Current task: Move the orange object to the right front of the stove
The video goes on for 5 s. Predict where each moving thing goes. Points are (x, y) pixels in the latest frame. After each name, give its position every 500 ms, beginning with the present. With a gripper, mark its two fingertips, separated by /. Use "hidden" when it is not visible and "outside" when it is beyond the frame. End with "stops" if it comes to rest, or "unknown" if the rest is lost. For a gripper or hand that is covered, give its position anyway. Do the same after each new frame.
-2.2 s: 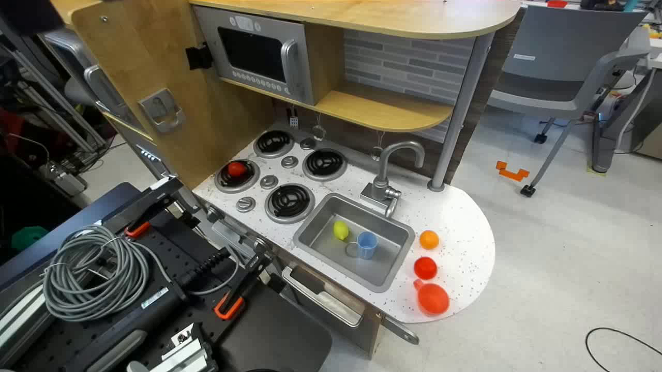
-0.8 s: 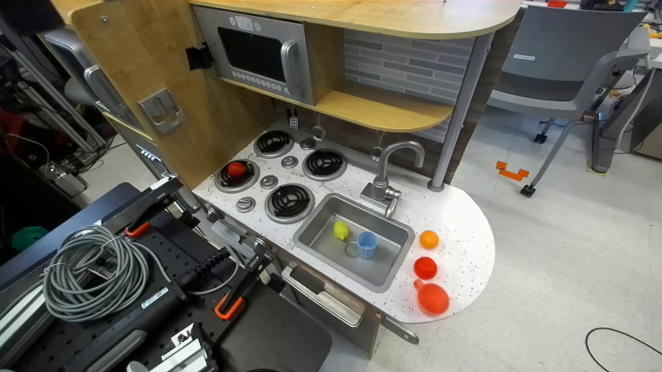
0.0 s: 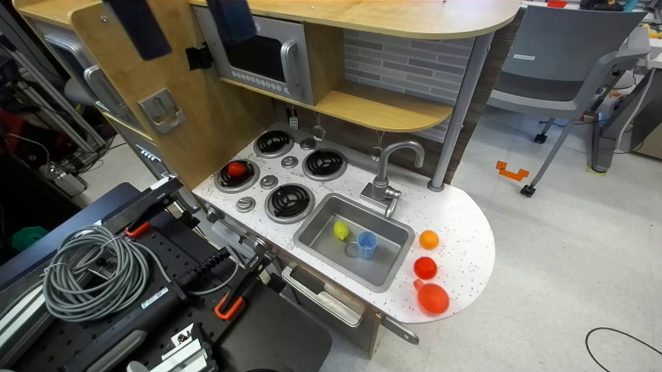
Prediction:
orange toy fruit: (429, 240) (429, 240) (429, 240) (429, 240) (429, 240) (429, 240) (429, 240) (428, 239) (435, 238) (446, 233) (431, 232)
gripper: (240, 39)/(163, 57) (342, 71)/(271, 81) (424, 119)/(359, 122) (453, 173)/(395, 171) (469, 211)/(417, 206) (466, 233)/(420, 225) (454, 244)/(412, 236) (443, 246)/(409, 238) (442, 243)/(423, 240) (467, 242)/(447, 239) (441, 236)/(422, 234)

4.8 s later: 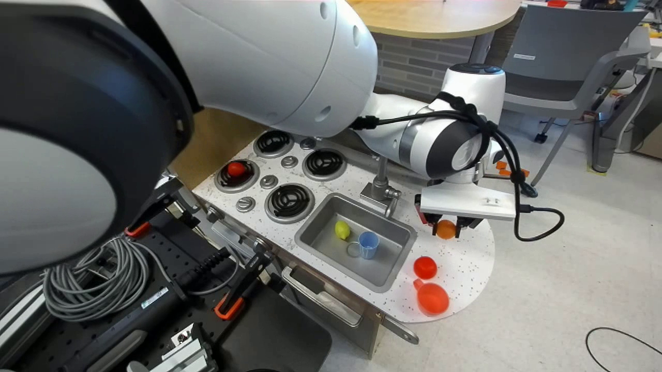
orange toy fruit: (446, 229) (409, 236) (375, 240) (344, 231) (313, 213) (293, 200) stops
gripper: (456, 235)/(436, 233) (418, 241)/(400, 239) (385, 243)/(368, 243) (354, 237)/(337, 243) (327, 209)/(312, 217) (300, 198)/(285, 204) (300, 190)/(286, 197) (300, 195)/(287, 202) (302, 195)/(285, 204) (309, 200)/(278, 214) (324, 216)/(286, 219)

